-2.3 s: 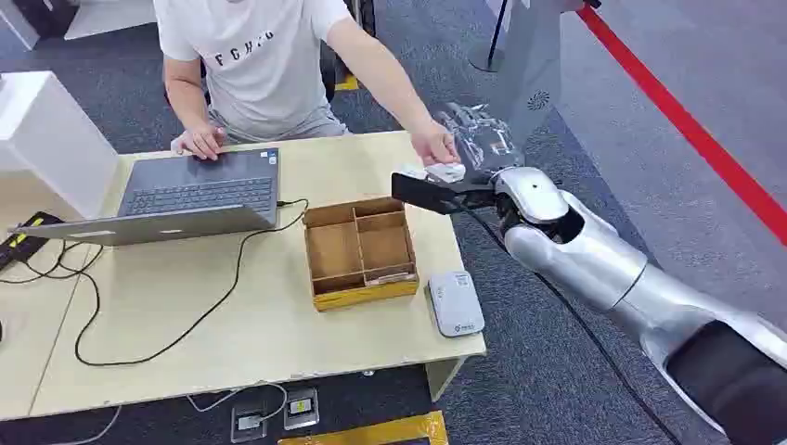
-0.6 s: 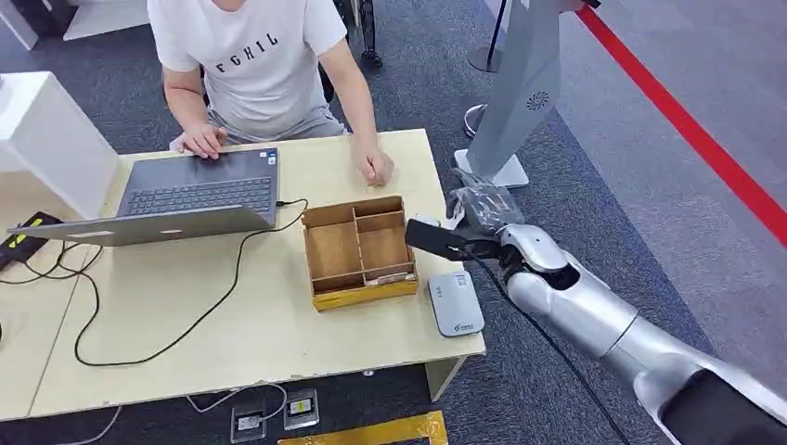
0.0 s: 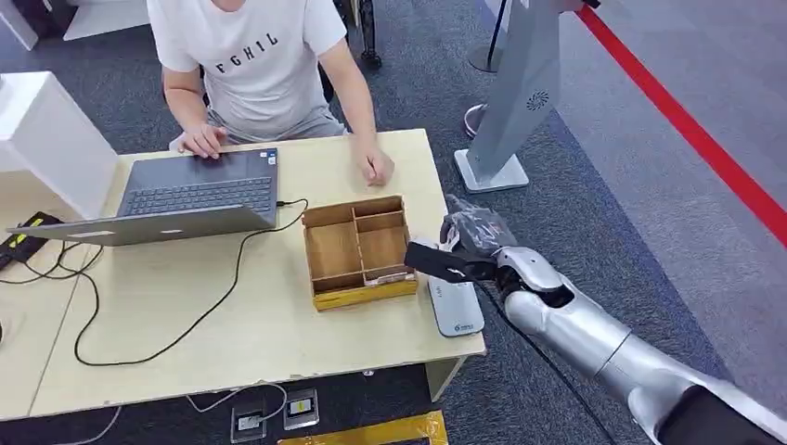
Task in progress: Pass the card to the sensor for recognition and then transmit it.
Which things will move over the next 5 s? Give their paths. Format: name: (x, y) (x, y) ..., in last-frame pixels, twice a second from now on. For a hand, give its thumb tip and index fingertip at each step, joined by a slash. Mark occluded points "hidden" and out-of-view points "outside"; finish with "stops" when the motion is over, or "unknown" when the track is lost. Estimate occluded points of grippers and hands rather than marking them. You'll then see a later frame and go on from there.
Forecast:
white ID card: (450, 243) (449, 262) (453, 268) (457, 272) (457, 272) (459, 267) (461, 261) (451, 232) (432, 188) (393, 151) (352, 156)
five-fingered robot hand: (446, 251)/(445, 230) (445, 268)/(441, 250) (449, 274)/(446, 257) (453, 278)/(449, 262) (454, 278)/(450, 262) (455, 273)/(453, 257) (457, 268)/(456, 251) (447, 240)/(444, 222) (427, 197)/(424, 178) (389, 160)/(385, 137) (350, 168)/(346, 143)
human hand on the right: (370, 179)/(379, 181) (370, 179)/(379, 181) (370, 179)/(379, 181) (370, 179)/(379, 181) (370, 179)/(379, 181) (370, 179)/(378, 181) (369, 179)/(378, 181) (368, 179)/(377, 181) (359, 161)/(370, 166) (339, 141)/(355, 145) (328, 153)/(343, 146)

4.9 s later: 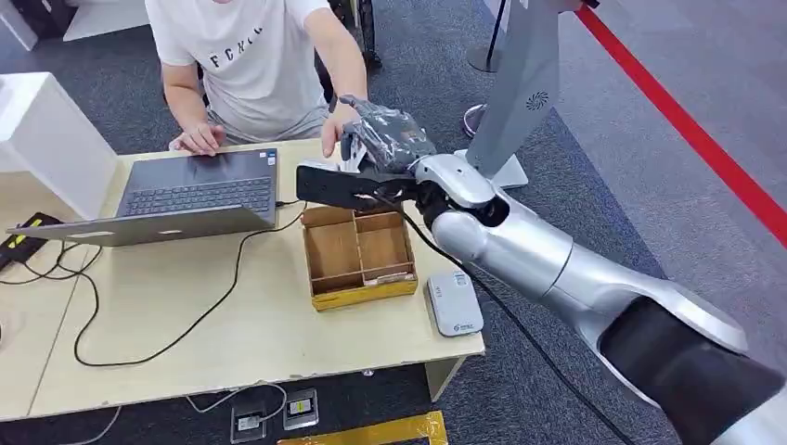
white ID card: (353, 157) (349, 151) (346, 145) (342, 139) (341, 157) (337, 167) stops
five-fingered robot hand: (350, 167)/(346, 144) (350, 173)/(347, 139) (349, 179)/(349, 134) (348, 184)/(350, 129) (349, 182)/(362, 129) (366, 225)/(387, 158) (379, 277)/(405, 198) (382, 316)/(415, 233) (386, 323)/(418, 240) (399, 319)/(416, 237) (402, 312)/(408, 230)
human hand on the left: (221, 130)/(214, 154) (221, 131)/(214, 154) (221, 131)/(214, 154) (221, 132)/(214, 154) (223, 133)/(215, 157) (225, 135)/(216, 159) (226, 92)/(224, 107) (228, 20)/(236, 18) (210, 6)/(220, 0) (197, 5)/(206, 0) (194, 2)/(209, 0)
human hand on the right: (327, 154)/(343, 146) (330, 148)/(344, 143) (333, 143)/(345, 140) (336, 138)/(346, 136) (333, 152)/(347, 160) (324, 160)/(346, 175) (321, 163)/(348, 181) (320, 163)/(348, 182) (320, 163)/(348, 182) (322, 163)/(345, 180) (324, 163)/(339, 177)

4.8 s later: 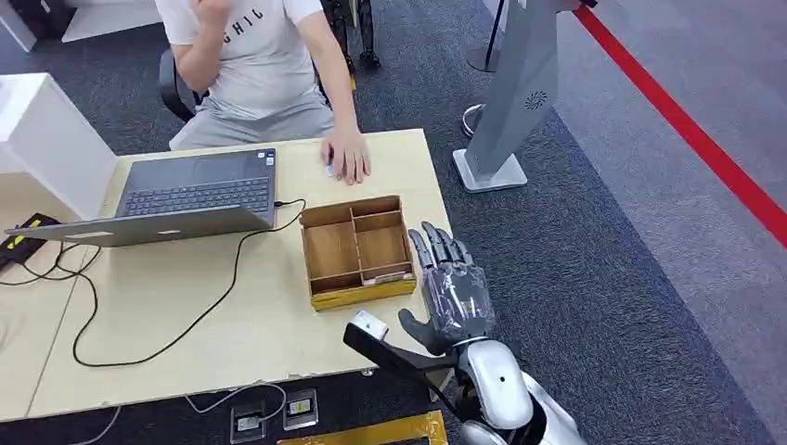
five-fingered robot hand: (403, 313)/(412, 231) (400, 309)/(402, 229) (395, 306)/(390, 229) (385, 312)/(378, 237) (375, 318)/(364, 245) (372, 325)/(360, 252) (368, 331)/(356, 259) (373, 320)/(361, 251) (380, 305)/(368, 241) (385, 294)/(377, 240) (385, 289)/(380, 252)
human hand on the left: (194, 2)/(209, 0) outside (219, 0)/(237, 0) (198, 4)/(188, 0) (208, 15)/(200, 1) (206, 50)/(204, 49) (203, 86)/(207, 97) (204, 112)/(203, 127) (204, 132)/(198, 146) stops

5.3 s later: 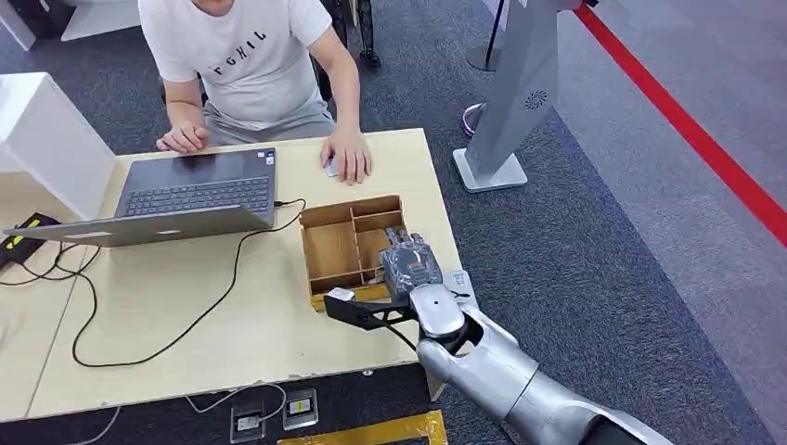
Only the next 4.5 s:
brown card: (387, 278) (387, 277) (387, 262) (376, 234) (364, 206) (354, 183) (356, 183) (343, 161) (331, 152) (328, 165)
five-fingered robot hand: (385, 286)/(382, 259) (385, 284)/(381, 264) (386, 270)/(382, 251) (376, 242)/(371, 222) (366, 214)/(359, 194) (358, 192)/(349, 171) (358, 192)/(349, 170) (359, 195)/(343, 153) (387, 178)/(374, 133) (427, 151)/(428, 119)
human hand on the right: (323, 165)/(341, 178) (322, 160)/(339, 177) (322, 159)/(339, 177) (324, 160)/(341, 173) (325, 162)/(342, 168) (328, 163)/(345, 166) (341, 163)/(353, 171) (335, 148)/(344, 152) (324, 142)/(332, 147) (318, 150)/(325, 161)

